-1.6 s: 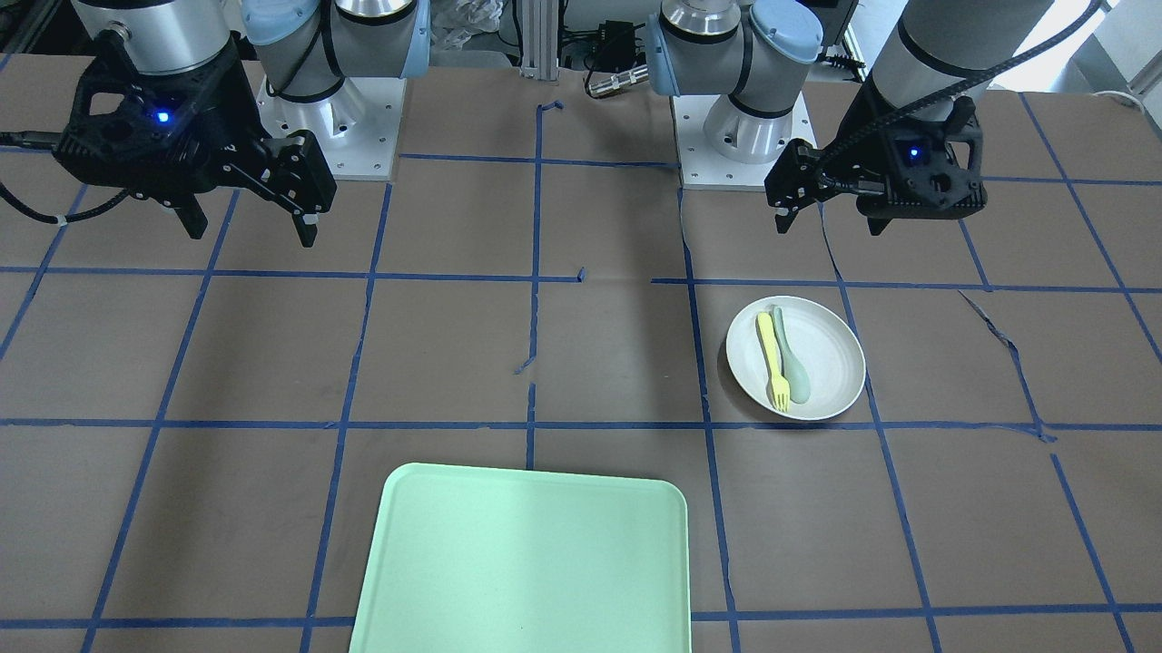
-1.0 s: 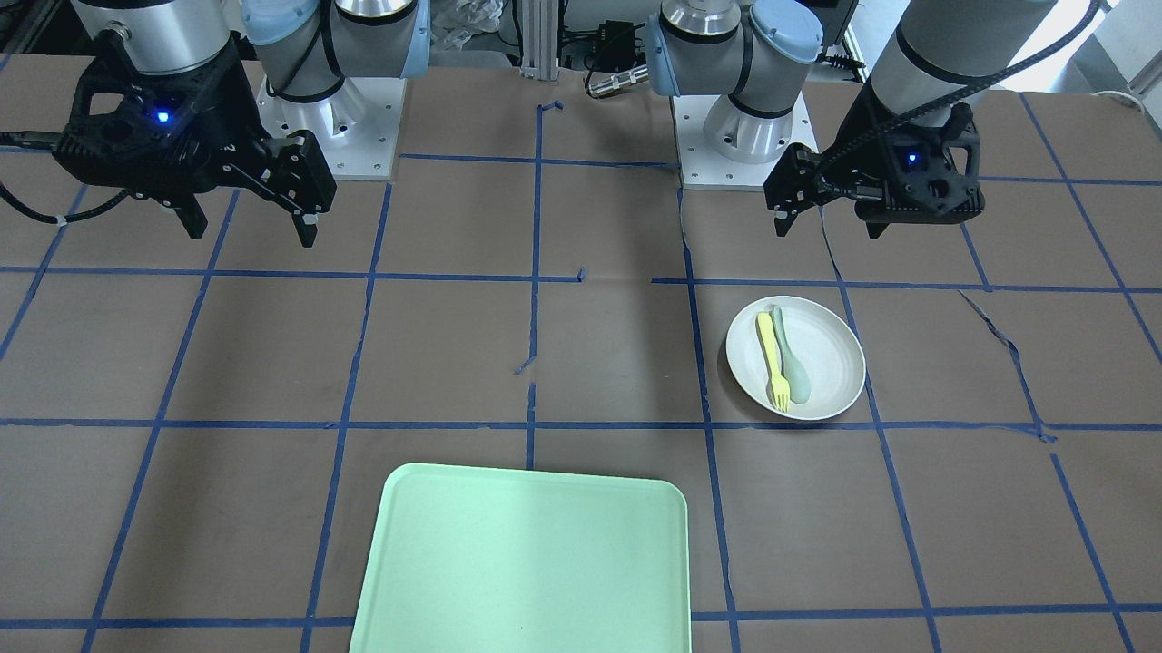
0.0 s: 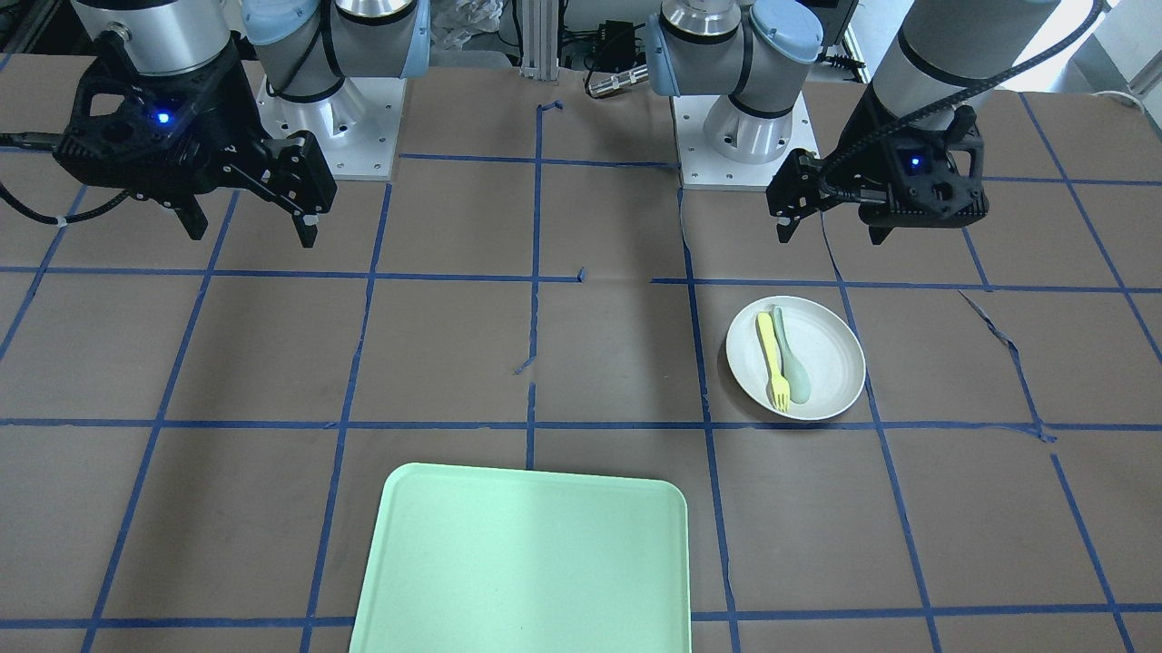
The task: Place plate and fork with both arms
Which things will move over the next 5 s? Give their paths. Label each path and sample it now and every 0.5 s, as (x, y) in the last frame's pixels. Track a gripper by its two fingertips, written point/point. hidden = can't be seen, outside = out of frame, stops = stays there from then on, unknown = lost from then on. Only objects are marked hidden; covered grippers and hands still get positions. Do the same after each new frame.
white round plate: (795, 357) (795, 357) (795, 357) (795, 357) (795, 357) (795, 357) (793, 359) (796, 367) (802, 377) (812, 429) (788, 481)
yellow plastic fork: (772, 359) (772, 359) (772, 359) (772, 359) (772, 359) (772, 359) (770, 361) (774, 370) (779, 383) (785, 435) (760, 487)
pale green spoon: (790, 355) (790, 355) (790, 355) (790, 355) (790, 355) (790, 355) (787, 357) (791, 365) (797, 375) (805, 424) (782, 474)
robot's left gripper: (867, 239)/(784, 239) (893, 265)/(815, 269) (936, 319)/(869, 323) (922, 338)/(868, 338) (877, 347)/(835, 345) (862, 350)/(827, 349) (850, 352)/(833, 351) (842, 357)/(838, 356) (856, 363)/(854, 363) (888, 383)/(885, 383) (868, 477)/(864, 477)

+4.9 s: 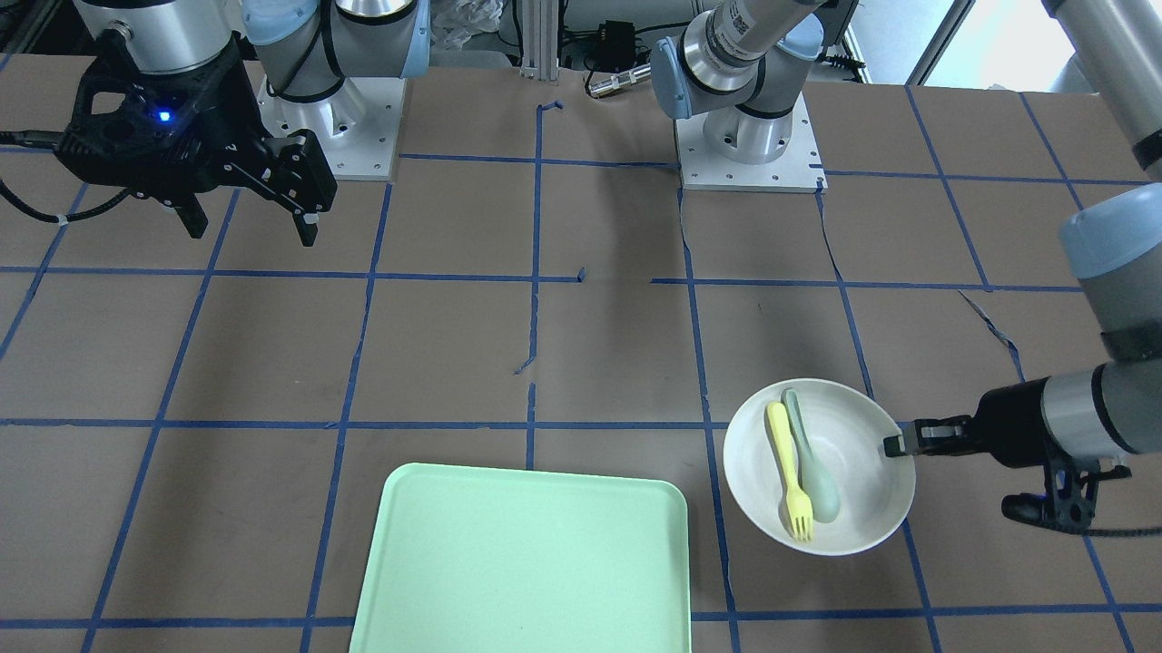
white round plate: (819, 466) (712, 519) (606, 571) (565, 579) (552, 570) (544, 563) stops
yellow plastic fork: (790, 472) (686, 524) (582, 576) (541, 583) (528, 573) (522, 565) stops
pale green spoon: (812, 459) (709, 511) (607, 564) (566, 570) (554, 560) (547, 551) stops
robot's left gripper: (888, 446)/(885, 446) (780, 533)/(777, 533) (670, 576)/(666, 576) (645, 574)/(641, 574) (623, 559)/(620, 558) (621, 548)/(609, 548) (653, 539)/(594, 536) (753, 503)/(683, 504) (833, 403)/(754, 404) (859, 303)/(775, 302) (867, 267)/(782, 269)
robot's right gripper: (307, 239)/(205, 232) (307, 239)/(205, 232) (307, 240)/(206, 232) (307, 239)/(205, 232) (308, 240)/(206, 232) (309, 241)/(208, 233) (310, 241)/(209, 233) (310, 240)/(209, 233) (312, 244)/(211, 237) (367, 314)/(270, 312) (477, 399)/(393, 403)

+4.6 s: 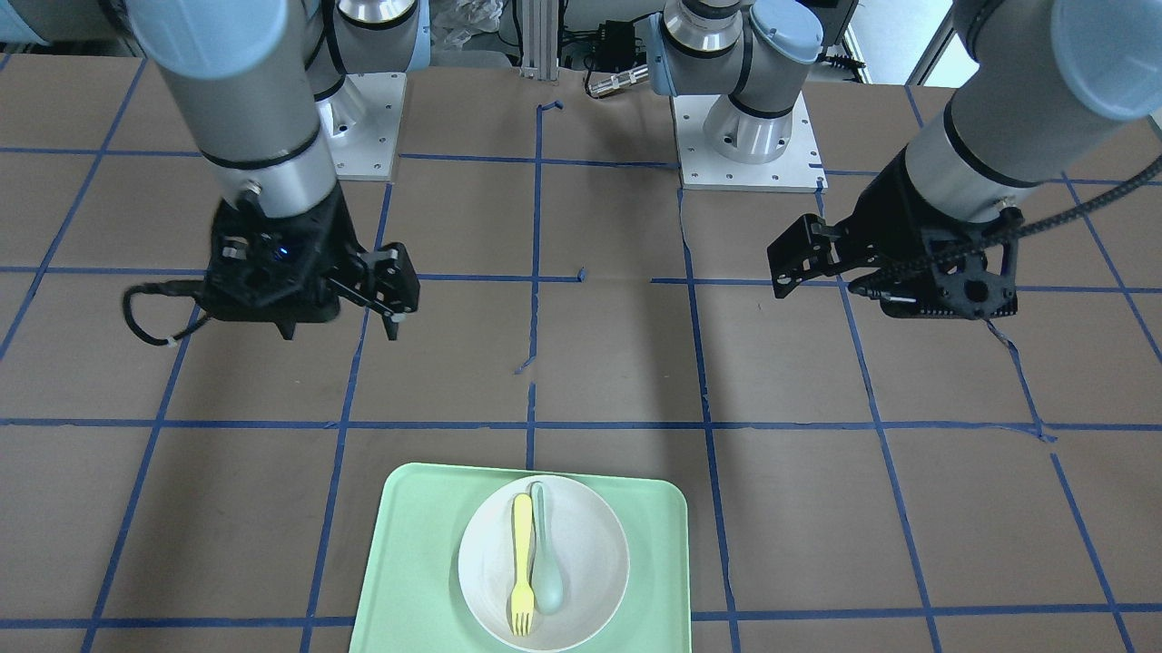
robot's left gripper: (862, 293)/(777, 293) (864, 266)/(779, 268) (849, 277)/(763, 277) (848, 278)/(762, 279) (842, 278)/(758, 278) stops
robot's right gripper: (387, 328)/(293, 327) (485, 411)/(402, 415) (508, 477)/(433, 483) (526, 535)/(450, 542) (527, 550)/(463, 557) (515, 552)/(485, 555) (520, 550)/(492, 553) (526, 549)/(498, 553) (534, 551)/(506, 555) stops

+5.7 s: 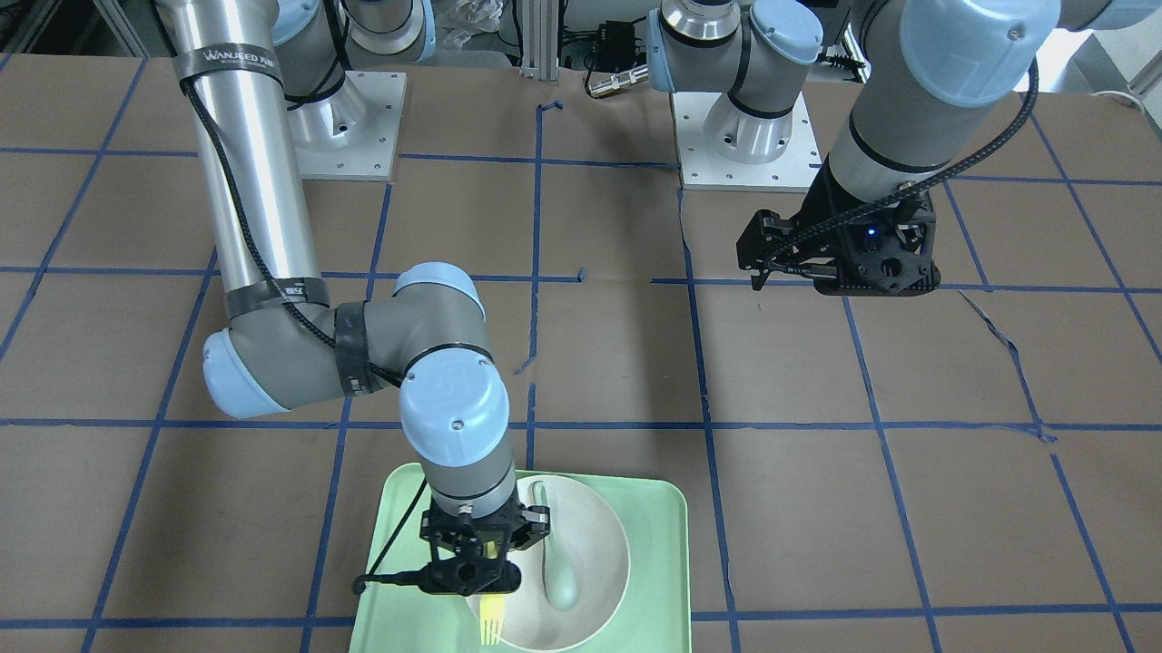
yellow plastic fork: (496, 571) (467, 570) (439, 569) (414, 568) stops
robot's right gripper: (502, 551)/(487, 551) (426, 540)/(411, 539) (426, 548)/(406, 547) (431, 512)/(361, 508) (373, 359)/(278, 354) (328, 268)/(225, 266) (325, 223)/(220, 225) (328, 226)/(223, 237) (325, 227)/(221, 238) (276, 225)/(171, 229) (279, 226)/(175, 229)

